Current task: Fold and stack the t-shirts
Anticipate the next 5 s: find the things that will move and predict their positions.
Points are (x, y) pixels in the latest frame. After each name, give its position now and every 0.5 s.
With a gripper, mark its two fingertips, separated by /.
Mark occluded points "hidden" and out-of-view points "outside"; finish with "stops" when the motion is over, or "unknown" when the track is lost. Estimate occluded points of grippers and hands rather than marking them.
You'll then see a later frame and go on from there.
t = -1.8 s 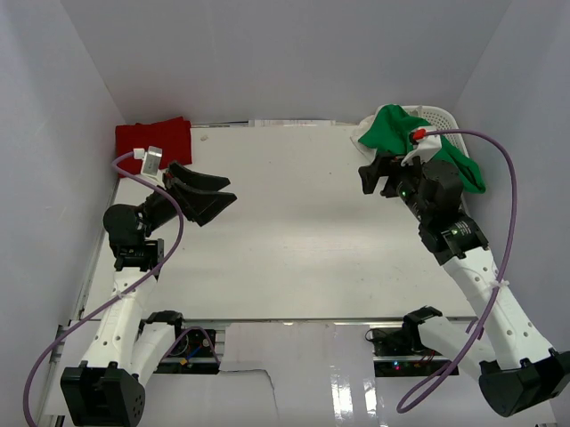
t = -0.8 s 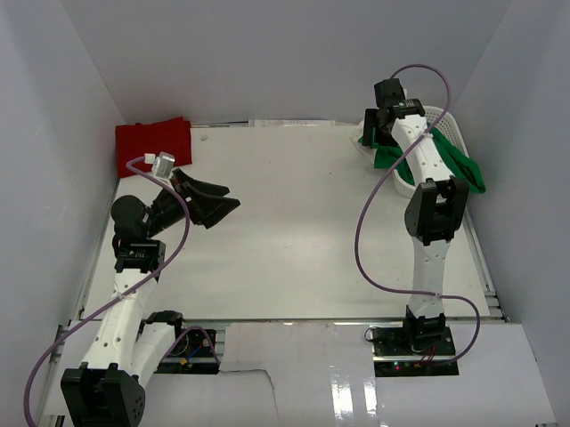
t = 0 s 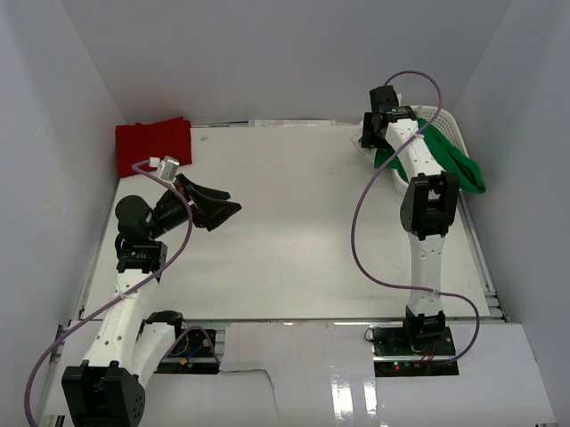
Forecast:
green t-shirt: (419, 148) (419, 148) (416, 145) (402, 131) (363, 131) (311, 184) (278, 243) (282, 275) stops
robot's left gripper: (229, 194)/(240, 204) (230, 195)/(240, 204) (230, 198)/(240, 207) (230, 202)/(240, 212) (229, 202)/(239, 211) (225, 203)/(238, 205) (220, 204)/(235, 208) (223, 210)/(238, 213) (235, 203)/(246, 208) (256, 197)/(258, 209) (261, 199)/(259, 205)
robot's right gripper: (373, 148)/(397, 150) (386, 147)/(390, 147) (391, 129)/(391, 129) (394, 71)/(394, 71) (366, 50)/(366, 50) (319, 87)/(319, 87) (321, 129)/(321, 129) (309, 192)/(309, 192) (301, 192)/(301, 192) (291, 190)/(291, 190) (286, 199)/(286, 199)

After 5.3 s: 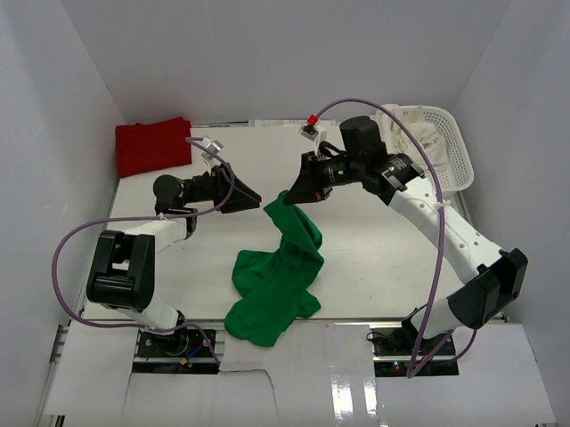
green t-shirt: (279, 276) (279, 275) (279, 273) (279, 273) (279, 273) (278, 271) (276, 256) (271, 246) (270, 243) (270, 242) (269, 236)
robot's left gripper: (261, 198)/(260, 204) (266, 202)/(264, 208) (266, 206)/(264, 213) (265, 208)/(265, 210) (270, 204)/(270, 204) (265, 181)/(265, 181) (265, 138)/(265, 138) (263, 126)/(263, 126) (261, 123)/(261, 123) (261, 123)/(261, 123) (239, 117)/(239, 117)
robot's right gripper: (283, 201)/(283, 201) (277, 203)/(277, 203) (274, 192)/(274, 192) (274, 192)/(274, 192) (274, 193)/(274, 193) (292, 184)/(313, 177) (310, 225)/(329, 214) (302, 265)/(314, 252) (291, 280)/(297, 267) (283, 273)/(287, 260) (290, 255)/(290, 255)

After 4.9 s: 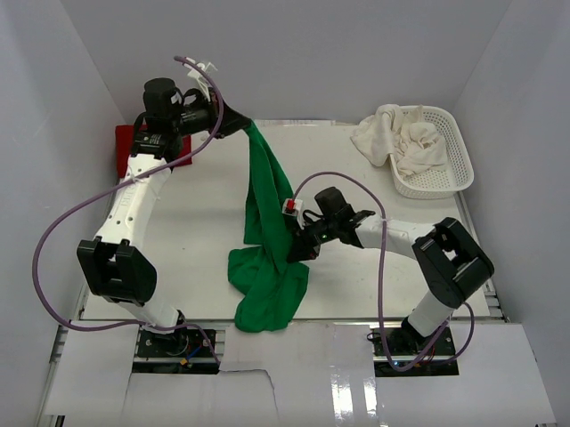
green t-shirt: (269, 238) (269, 228) (270, 212) (264, 207) (257, 204) (250, 201) (246, 213) stops
robot's left gripper: (249, 120)/(249, 120) (217, 133)/(217, 133) (198, 149)/(198, 149) (198, 132)/(198, 132) (201, 135)/(201, 135) (201, 142)/(201, 142) (196, 142)/(196, 142) (194, 149)/(194, 149) (194, 152)/(194, 152) stops
robot's right gripper: (287, 259)/(287, 259) (291, 225)/(291, 225) (289, 188)/(289, 188) (297, 174)/(297, 174) (284, 150)/(284, 150) (275, 223)/(275, 223) (249, 237)/(250, 237) (255, 216)/(263, 210) (270, 213)/(277, 211) stops

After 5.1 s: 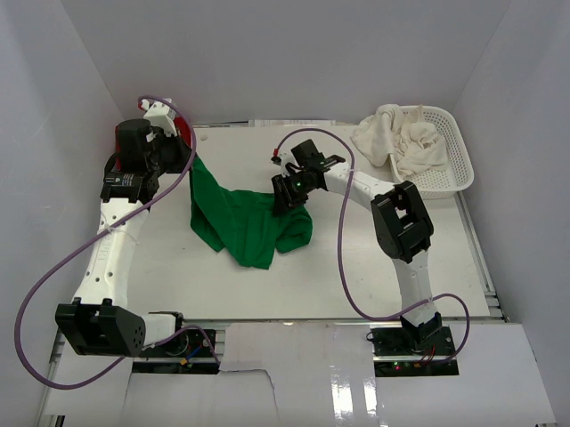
green t-shirt: (245, 217) (245, 217) (247, 215) (253, 208) (259, 200) (301, 214) (311, 213) (299, 198) (303, 214) (326, 255) (322, 238)
robot's left gripper: (195, 153)/(195, 153) (195, 154)/(195, 154) (197, 160)/(197, 160) (190, 155)/(190, 155) (172, 139)/(172, 139) (188, 194)/(188, 194) (191, 169)/(191, 169) (178, 155)/(178, 155) (144, 182)/(144, 182) (77, 225)/(77, 225) (131, 227)/(131, 227)
robot's right gripper: (274, 214)/(281, 212) (276, 215)/(276, 215) (288, 200)/(288, 200) (319, 164)/(319, 164) (346, 135)/(346, 135) (393, 133)/(393, 133) (396, 98)/(396, 98) (393, 94)/(393, 94) (527, 118)/(527, 118) outside (535, 191)/(535, 191)

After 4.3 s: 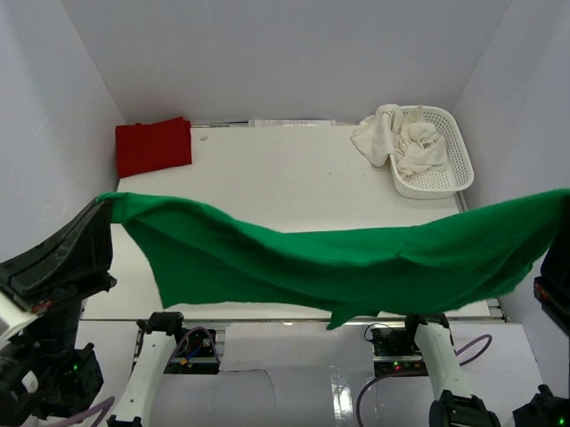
green t-shirt: (328, 261) (323, 244) (318, 227) (314, 210) (309, 217) (258, 179) (261, 229) (275, 239) (285, 212) (294, 182) (292, 156)
robot's left gripper: (101, 193)/(101, 193) (106, 253)/(106, 253) (163, 191)/(163, 191) (184, 164)/(184, 164) (200, 164)/(200, 164) (178, 118)/(178, 118) (159, 148)/(159, 148) (171, 146)/(171, 146) (191, 137)/(191, 137) (204, 118)/(204, 118) (194, 88)/(194, 88)
robot's right gripper: outside outside (469, 124)/(469, 124) (422, 119)/(422, 119) (349, 140)/(349, 140) (298, 97)/(298, 97) (334, 133)/(334, 133) (345, 128)/(345, 128) (349, 88)/(349, 88) (367, 71)/(367, 71) (387, 57)/(387, 57)

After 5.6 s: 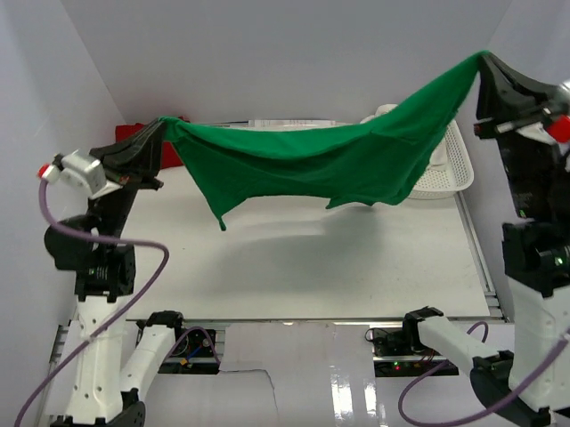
green t-shirt: (326, 149) (334, 253) (328, 275) (310, 309) (311, 292) (308, 256) (300, 253) (298, 250) (298, 245) (297, 239) (296, 232)
robot's left gripper: (161, 117)/(161, 117) (144, 162)/(144, 162) (103, 227)/(103, 227) (94, 245)/(94, 245) (125, 208)/(125, 208) (178, 169)/(178, 169) (192, 176)/(192, 176) (204, 175)/(204, 175) (212, 159)/(212, 159) (216, 159)/(216, 159) (207, 163)/(207, 163)
robot's right gripper: (485, 51)/(485, 51) (558, 147)/(558, 147) (559, 199)/(559, 199) (564, 243)/(564, 243) (493, 189)/(493, 189) (433, 143)/(433, 143) (389, 162)/(389, 162) (376, 151)/(376, 151) (369, 141)/(369, 141) (362, 136)/(362, 136) (361, 139)/(361, 139)

